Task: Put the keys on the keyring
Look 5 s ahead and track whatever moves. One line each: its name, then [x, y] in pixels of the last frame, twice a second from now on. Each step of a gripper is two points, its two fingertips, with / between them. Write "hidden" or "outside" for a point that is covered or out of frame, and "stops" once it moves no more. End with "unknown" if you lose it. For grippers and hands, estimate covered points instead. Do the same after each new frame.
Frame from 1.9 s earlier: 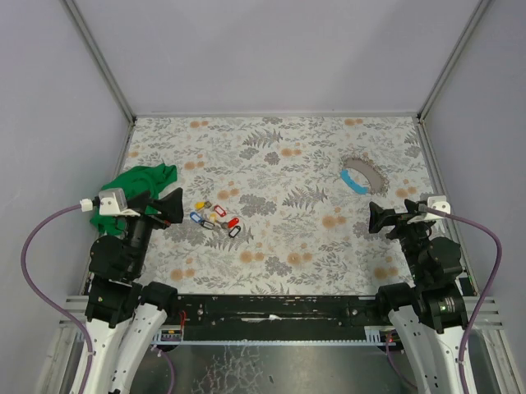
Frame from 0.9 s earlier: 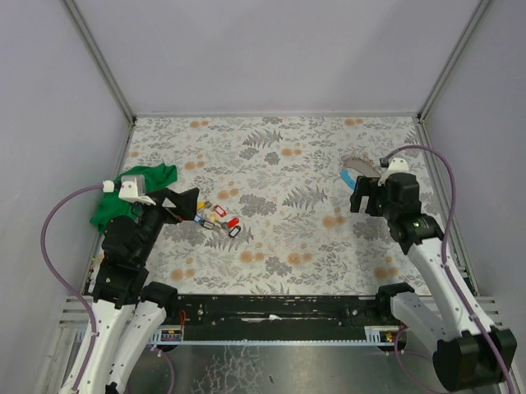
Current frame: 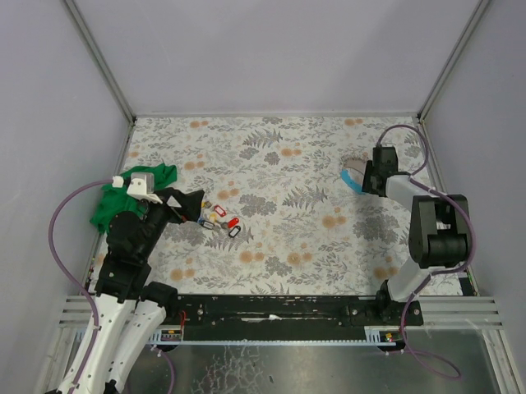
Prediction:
large metal keyring with blue handle: [364, 175] [360, 176] [323, 191] [300, 204] [297, 209] [295, 210] [291, 202] [278, 190] [271, 190] stops
robot's left gripper: [176, 188]/[205, 191] [184, 191]/[211, 192] [215, 203]/[231, 198] [251, 223]/[261, 208] [281, 216]/[288, 201] [288, 214]/[291, 208] [287, 202]/[288, 201] [276, 186]/[277, 187] [264, 193]/[265, 193] [266, 187]/[267, 187] [268, 187]/[268, 187]
robot's right gripper: [368, 188]/[379, 190] [369, 191]/[369, 191] [335, 205]/[335, 205] [317, 216]/[317, 216] [313, 223]/[313, 223] [311, 226]/[311, 226] [312, 224]/[317, 223] [311, 209]/[322, 205] [295, 217]/[302, 212] [281, 224]/[286, 218] [279, 221]/[283, 217]

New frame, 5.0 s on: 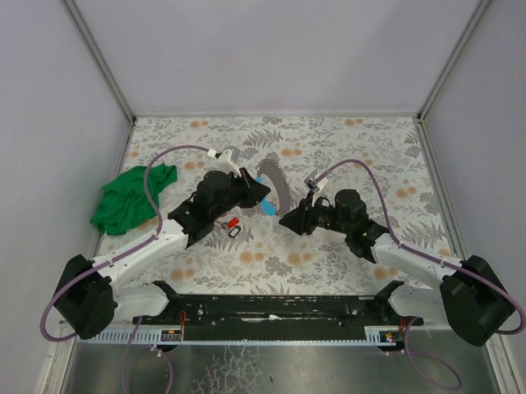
large metal keyring with blue handle: [275, 188] [275, 189] [272, 190] [270, 192] [270, 194] [275, 199] [281, 196] [282, 194] [282, 193] [280, 190] [279, 188]
robot's left gripper: [268, 187]/[268, 187] [268, 189]/[269, 189] [266, 191]/[267, 191] [264, 193]/[265, 193] [264, 196]/[265, 195] [271, 201]/[272, 201] [274, 200]/[275, 201] [275, 198]/[275, 199] [274, 195]/[275, 196] [275, 192]/[275, 192] [274, 191]/[275, 191]

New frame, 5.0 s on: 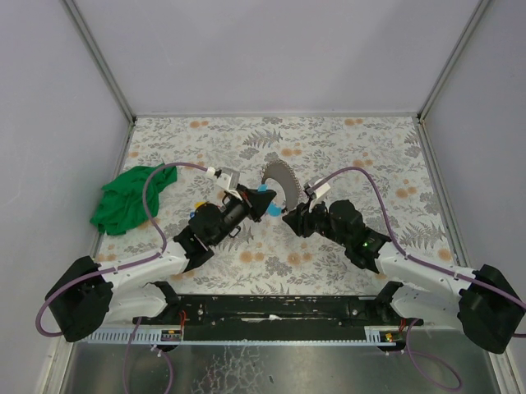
large metal keyring with blue handle: [279, 188] [279, 186] [279, 185] [278, 185] [278, 185] [271, 200] [271, 215] [277, 229] [279, 231] [277, 241] [272, 249]
robot's left gripper: [274, 190]/[275, 191] [272, 189]/[273, 189] [273, 188]/[273, 189] [273, 189]/[274, 189] [272, 189]/[272, 189] [267, 200]/[269, 199] [266, 222]/[272, 220] [254, 217]/[266, 218] [275, 221]/[282, 223] [280, 243]/[285, 245] [266, 218]/[272, 222]
robot's right gripper: [283, 217]/[289, 213] [285, 216]/[291, 211] [284, 215]/[288, 212] [283, 213]/[286, 211] [286, 212]/[286, 212] [289, 220]/[289, 220] [293, 230]/[293, 230] [297, 230]/[297, 230] [299, 231]/[299, 231] [300, 230]/[300, 230] [290, 234]/[290, 234]

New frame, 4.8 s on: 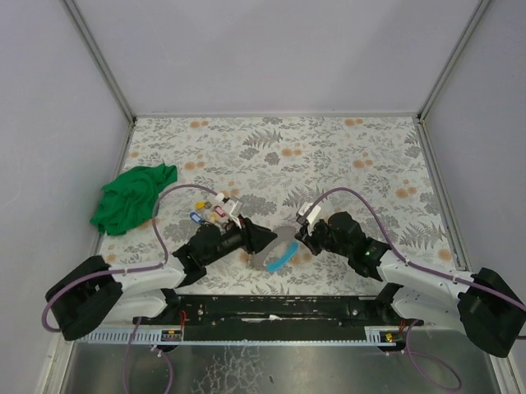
large metal keyring with blue handle: [274, 249] [268, 249] [265, 255] [264, 259] [263, 258] [263, 255] [262, 254] [262, 253] [261, 253] [260, 252] [262, 249]
robot's left gripper: [271, 230]/[276, 233] [259, 219]/[267, 228] [272, 229]/[275, 240] [276, 232]/[277, 239] [276, 234]/[276, 235] [273, 228]/[273, 229] [272, 227]/[272, 227] [273, 227]/[273, 228] [274, 228]/[274, 229] [273, 229]/[274, 230] [263, 212]/[267, 217]
robot's right gripper: [295, 236]/[295, 236] [283, 230]/[283, 230] [280, 235]/[280, 235] [279, 237]/[279, 237] [278, 236]/[278, 236] [279, 231]/[282, 219] [279, 234]/[282, 222] [276, 232]/[277, 226] [274, 232]/[275, 227] [274, 230]/[274, 230] [277, 227]/[277, 227]

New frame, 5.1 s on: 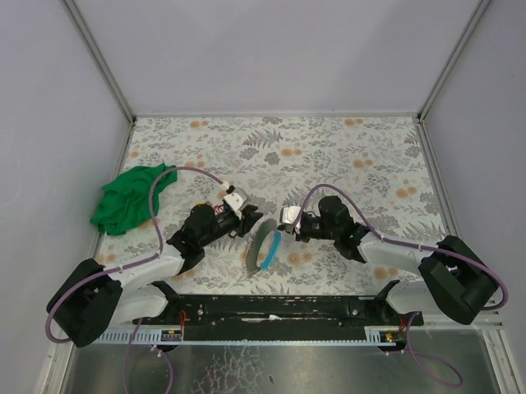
robot's left gripper: [259, 208]/[263, 213] [256, 219]/[261, 224] [267, 229]/[270, 237] [275, 230]/[276, 236] [275, 228]/[276, 229] [269, 221]/[270, 222] [269, 220]/[270, 221] [270, 221]/[270, 221] [271, 222]/[272, 223] [262, 214]/[266, 218] [261, 216]/[265, 222]
robot's right gripper: [278, 227]/[278, 227] [278, 229]/[278, 229] [278, 230]/[278, 230] [278, 233]/[278, 233] [278, 233]/[277, 230] [283, 230]/[284, 222] [275, 217]/[276, 211] [271, 221]/[272, 215] [270, 219]/[270, 218] [273, 219]/[273, 219] [276, 218]/[276, 218]

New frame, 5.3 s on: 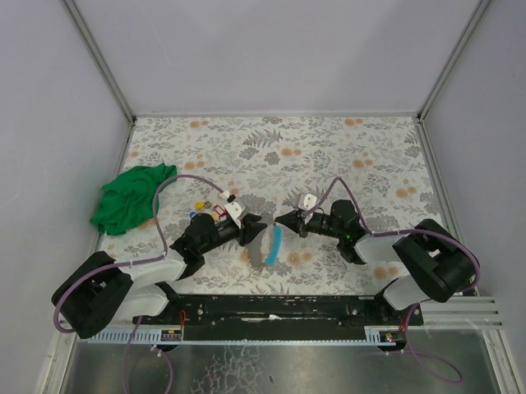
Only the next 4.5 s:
large metal keyring with blue handle: [265, 244] [275, 234] [283, 228] stops
robot's left gripper: [262, 218]/[267, 223] [262, 223]/[268, 229] [261, 237]/[268, 241] [280, 251]/[286, 255] [287, 250]/[292, 253] [275, 252]/[279, 254] [272, 252]/[276, 254] [273, 253]/[276, 254] [271, 253]/[275, 254] [270, 247]/[273, 249]
robot's right gripper: [276, 219]/[276, 219] [287, 212]/[287, 212] [297, 204]/[302, 200] [300, 209]/[314, 201] [304, 229]/[314, 224] [287, 238]/[295, 235] [284, 246]/[290, 245] [279, 247]/[283, 246] [278, 248]/[280, 247] [281, 250]/[285, 249]

